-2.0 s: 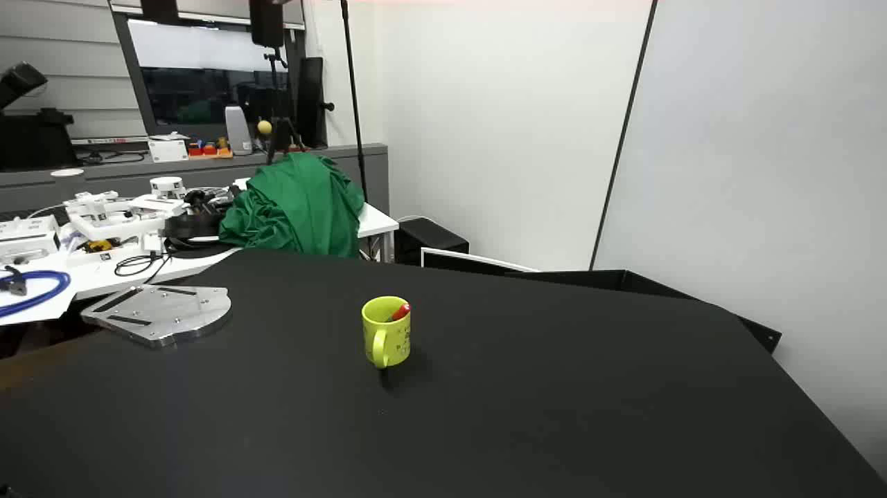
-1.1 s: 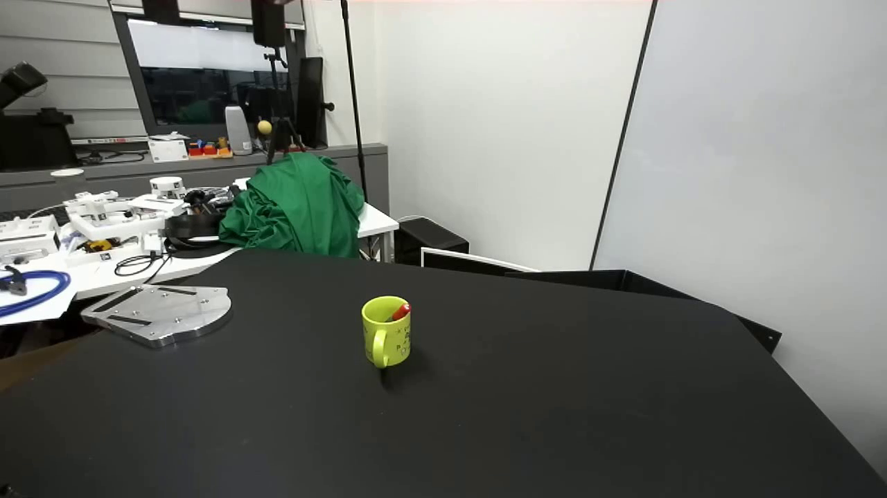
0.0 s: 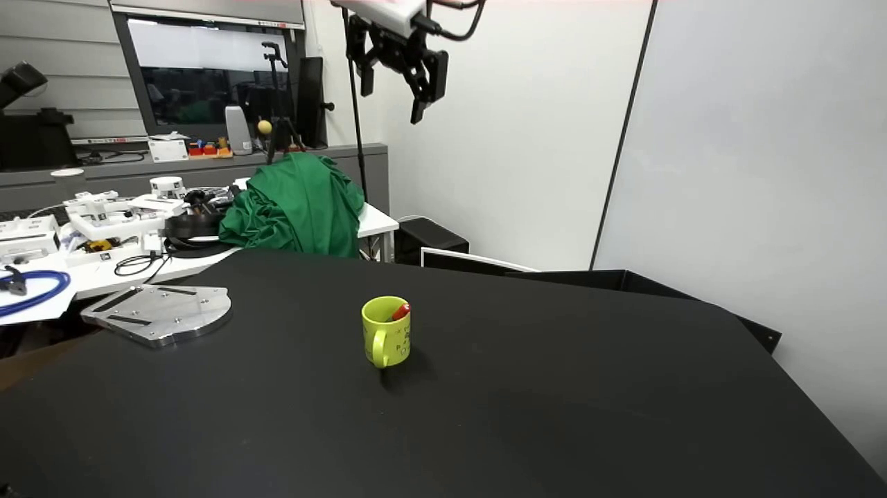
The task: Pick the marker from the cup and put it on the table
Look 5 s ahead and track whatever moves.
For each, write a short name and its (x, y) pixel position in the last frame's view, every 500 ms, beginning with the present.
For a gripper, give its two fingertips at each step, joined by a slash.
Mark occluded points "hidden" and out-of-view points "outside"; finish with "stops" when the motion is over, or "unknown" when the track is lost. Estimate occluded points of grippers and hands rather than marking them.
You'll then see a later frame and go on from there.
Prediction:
gripper: (415, 121)/(370, 97) (433, 204)/(396, 176) (443, 264)/(414, 232) (422, 284)/(400, 249) (411, 301)/(395, 264) (423, 316)/(412, 276) (415, 309)/(405, 269) (407, 303)/(396, 263) (402, 304)/(391, 264) (401, 307)/(390, 267) (403, 311)/(390, 272)

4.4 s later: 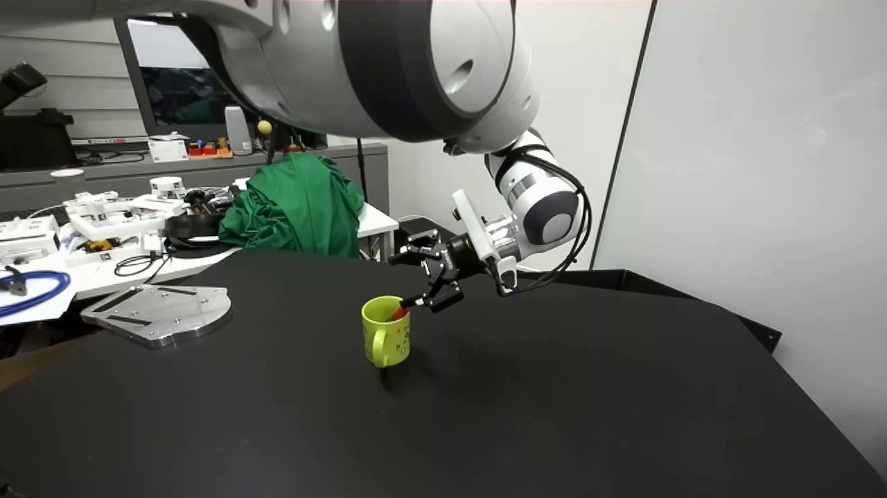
grey marker with red cap: (389, 329) (389, 329) (389, 329) (389, 329) (389, 329) (389, 329) (389, 329) (389, 329) (387, 327) (388, 303) (388, 250)
gripper: (401, 307)/(390, 267) (402, 310)/(390, 271) (407, 314)/(393, 275) (409, 316)/(394, 277) (405, 317)/(392, 283) (399, 312)/(392, 292) (412, 328)/(396, 290) (405, 330)/(395, 304) (402, 317)/(399, 308) (405, 297)/(400, 289) (406, 238)/(400, 230)

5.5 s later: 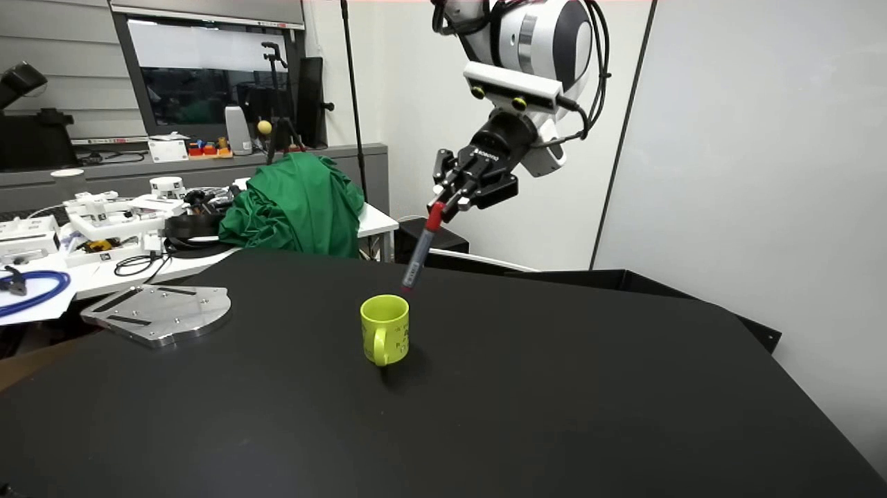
grey marker with red cap: (423, 246) (498, 270) (525, 278) (520, 303) (511, 322) (511, 322) (504, 304) (503, 310) (497, 312) stops
gripper: (442, 220)/(431, 215) (512, 249)/(499, 246) (536, 256)/(525, 254) (524, 302)/(513, 299) (518, 313)/(507, 310) (517, 314)/(506, 310) (510, 304)/(500, 300) (508, 310)/(499, 306) (502, 316)/(492, 312) stops

